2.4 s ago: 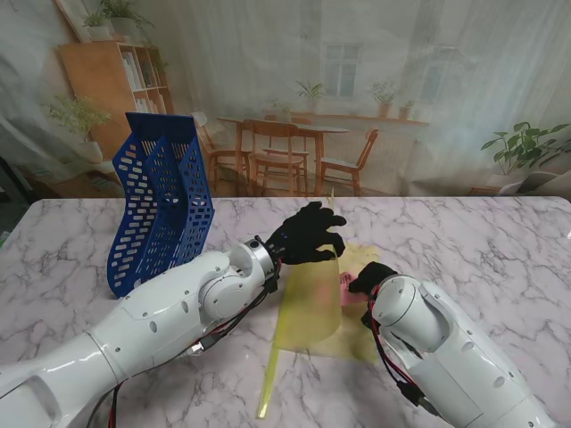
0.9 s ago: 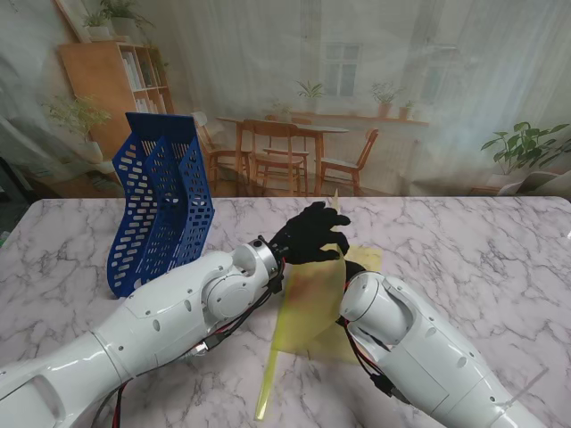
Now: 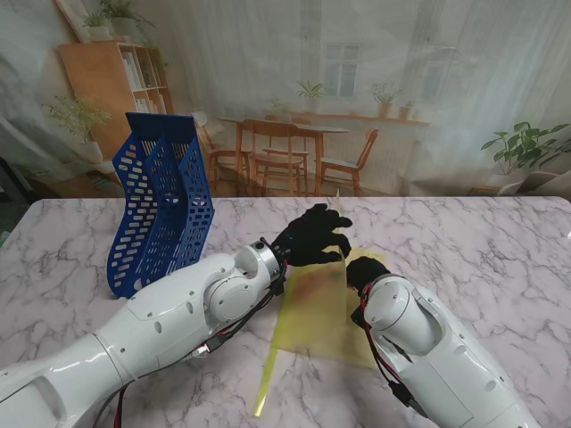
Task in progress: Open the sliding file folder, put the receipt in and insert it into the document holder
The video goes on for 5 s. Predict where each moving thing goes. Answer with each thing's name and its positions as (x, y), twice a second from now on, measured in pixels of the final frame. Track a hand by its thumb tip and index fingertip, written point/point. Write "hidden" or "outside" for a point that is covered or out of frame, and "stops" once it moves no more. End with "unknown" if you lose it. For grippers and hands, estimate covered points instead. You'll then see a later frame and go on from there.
right hand: (339, 283)/(342, 274) (341, 280)/(344, 272) (336, 277)/(340, 269) (326, 282)/(330, 274) (321, 287)/(324, 278) (320, 287)/(324, 278) (319, 286)/(323, 277) (318, 283)/(326, 274) (324, 273)/(336, 266) (341, 258)/(353, 253) (364, 244)/(378, 238)

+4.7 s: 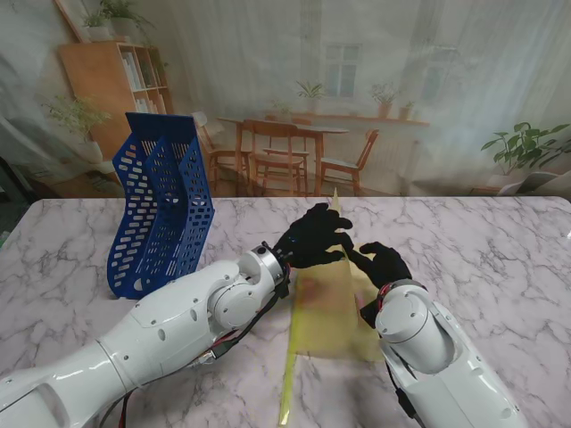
yellow sliding file folder: (333, 300) (333, 300) (340, 297) (344, 294) (344, 297) (341, 298) (340, 298) (342, 297) (344, 296) (344, 293) (349, 282)
pink paper receipt: (329, 293) (325, 297) (336, 294) (339, 290) (334, 293) (326, 296) (327, 299) (329, 298) (332, 297) (335, 295) (342, 286)
left hand: (344, 255)/(348, 252) (341, 258)/(344, 256) (338, 251)/(342, 249) (339, 249)/(343, 246) (344, 253)/(348, 251) (350, 263)/(356, 260) (358, 269)/(363, 266) (362, 270)/(368, 266) (367, 271)/(374, 264) (360, 261)/(373, 236) (345, 263)/(353, 231)
right hand: (347, 252)/(360, 249) (377, 238)/(391, 231) (387, 241)/(405, 240) (388, 246)/(406, 255) (381, 244)/(389, 266) (374, 242)/(368, 268) (367, 250)/(365, 264) (357, 273)/(366, 263) (367, 276)/(374, 264) (374, 274)/(379, 263) (380, 262)/(384, 253)

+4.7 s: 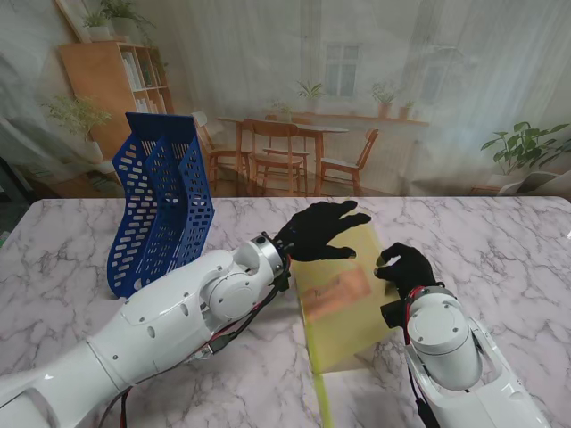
yellow sliding file folder: (344, 292) (353, 275) (363, 259) (362, 256) (357, 256) (355, 252) (355, 250) (357, 247) (357, 247) (355, 245) (355, 242)
pink paper receipt: (336, 293) (346, 280) (356, 267) (355, 264) (350, 264) (349, 259) (346, 255) stops
left hand: (355, 254)/(370, 218) (338, 270)/(340, 241) (321, 285)/(310, 263) (326, 287)/(312, 271) (332, 277)/(322, 270) (322, 261)/(316, 261) (315, 252)/(311, 249) (309, 254)/(307, 249) (307, 256)/(305, 250) stops
right hand: (376, 272)/(379, 262) (383, 255)/(387, 246) (391, 239)/(395, 229) (388, 235)/(392, 225) (383, 237)/(387, 226) (385, 241)/(385, 227) (388, 248)/(386, 227) (390, 251)/(397, 217) (391, 251)/(403, 205) (390, 250)/(398, 209) (389, 251)/(400, 204)

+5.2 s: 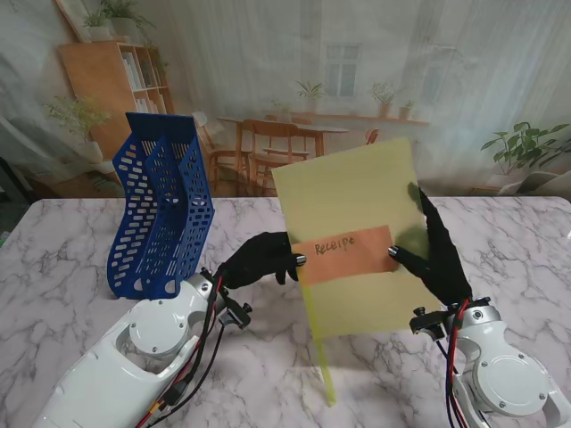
yellow sliding file folder: (355, 241) (356, 240) (358, 244) (362, 239) (365, 227) (368, 215) (370, 211) (368, 218) (363, 229) (355, 243) (353, 241)
pink paper receipt: (344, 255) (347, 257) (345, 257) (344, 253) (343, 241) (343, 230) (345, 226) (342, 232) (340, 242) (335, 256) (332, 251)
left hand: (305, 259)/(302, 252) (305, 262)/(302, 254) (305, 256)/(303, 249) (306, 248)/(303, 240) (308, 242)/(303, 232) (310, 237)/(302, 225) (298, 250)/(302, 242) (298, 257)/(301, 248) (299, 252)/(301, 244) (301, 243)/(301, 234) (302, 235)/(302, 225)
right hand: (389, 251)/(410, 186) (394, 247)/(418, 198) (389, 252)/(401, 224) (384, 252)/(393, 230) (382, 244)/(391, 223) (379, 236)/(389, 217) (381, 235)/(392, 214) (377, 243)/(386, 222) (375, 250)/(382, 228) (368, 262)/(375, 238) (366, 262)/(375, 238)

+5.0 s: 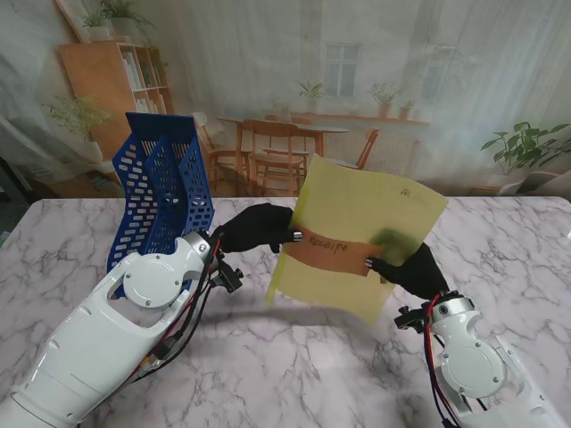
yellow sliding file folder: (353, 241) (359, 234) (363, 228) (367, 222) (367, 219) (362, 222) (360, 224) stops
pink paper receipt: (332, 251) (342, 244) (344, 239) (347, 235) (346, 232) (342, 232) (340, 233) (342, 236) stops
left hand: (302, 235)/(302, 225) (302, 243)/(301, 234) (302, 250)/(302, 242) (302, 257)/(304, 250) (301, 261)/(305, 253) (301, 258)/(302, 250) (301, 256)/(301, 248) (303, 263)/(303, 250) (305, 269)/(305, 252) (307, 270)/(307, 257) (310, 269)/(309, 259)
right hand: (366, 262)/(375, 238) (377, 247)/(386, 226) (381, 245)/(390, 224) (384, 243)/(393, 222) (382, 244)/(392, 222) (376, 251)/(384, 229) (373, 255)/(380, 232) (377, 252)/(385, 230) (382, 250)/(391, 228) stops

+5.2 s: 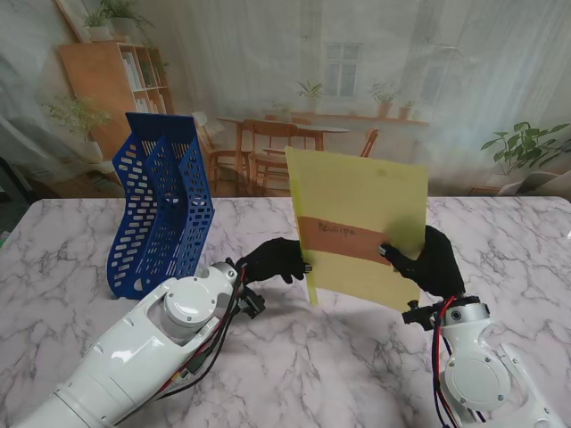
yellow sliding file folder: (360, 227) (354, 236) (351, 243) (351, 238) (352, 235) (354, 232) (354, 232) (355, 236) stops
pink paper receipt: (345, 239) (339, 245) (334, 250) (335, 247) (344, 245) (344, 244) (344, 243) (341, 244) (339, 244) (340, 245) (341, 249)
left hand: (310, 268)/(310, 259) (307, 266)/(307, 257) (306, 257)/(302, 248) (309, 255)/(303, 245) (314, 273)/(310, 257) (320, 284)/(317, 268) (320, 281)/(317, 272) (314, 278)/(311, 270) (310, 273)/(308, 266) stops
right hand: (380, 250)/(388, 227) (374, 259)/(381, 237) (368, 267)/(376, 243) (373, 258)/(381, 237) (383, 252)/(393, 230) (382, 250)/(392, 229) (381, 251)/(391, 230) (378, 257)/(387, 236) (375, 261)/(385, 240) (378, 260)/(388, 240) (381, 260)/(392, 241)

